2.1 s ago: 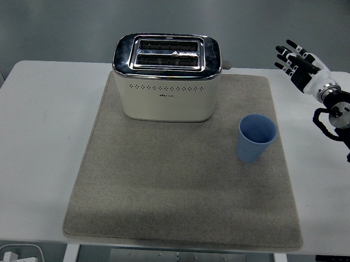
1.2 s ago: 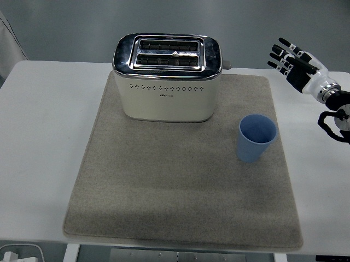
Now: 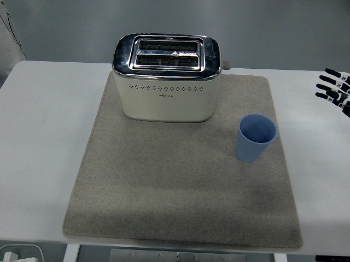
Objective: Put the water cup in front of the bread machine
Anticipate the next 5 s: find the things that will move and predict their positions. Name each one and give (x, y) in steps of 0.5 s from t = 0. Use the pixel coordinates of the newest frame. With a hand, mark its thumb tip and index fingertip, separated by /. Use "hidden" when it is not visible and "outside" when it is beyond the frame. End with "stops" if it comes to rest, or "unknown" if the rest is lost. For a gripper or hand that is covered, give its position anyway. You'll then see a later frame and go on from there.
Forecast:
blue plastic cup: (255, 138) (255, 138) (255, 138) (253, 139) (247, 140) (246, 139) (245, 140) (244, 141) (241, 141) (242, 142) (243, 132)
black and white robot hand: (326, 92)/(325, 70) (310, 123)/(303, 95) (294, 137)/(284, 106) (275, 144)/(263, 113) (258, 146)/(248, 114) (253, 145)/(244, 112) (250, 147)/(240, 114) (246, 148)/(235, 115) (242, 148)/(231, 115) (243, 148)/(231, 117) (244, 137)/(232, 106)

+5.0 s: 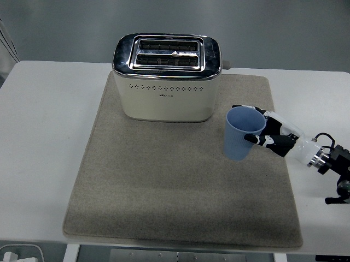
blue plastic cup: (243, 132) (222, 124) (196, 124) (171, 125) (153, 127) (150, 129) (154, 132) (155, 131) (158, 133) stops
black and white robot hand: (244, 137)/(232, 106) (224, 132)/(208, 98) (197, 134)/(181, 99) (171, 136)/(157, 101) (151, 138)/(139, 103) (146, 140)/(137, 106) (150, 142)/(142, 109) (151, 143)/(144, 105) (152, 141)/(145, 102) (157, 134)/(151, 96) (161, 130)/(153, 90)

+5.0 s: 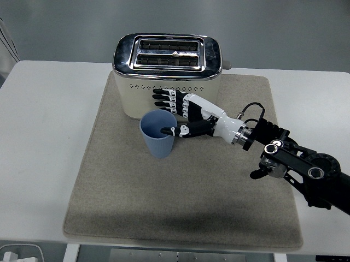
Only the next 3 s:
black and white robot hand: (161, 130)/(153, 91) (170, 123)/(160, 82) (187, 113)/(173, 71) (222, 86)/(213, 46) (255, 72)/(250, 31) (267, 81)/(260, 44) (272, 76)/(267, 50)

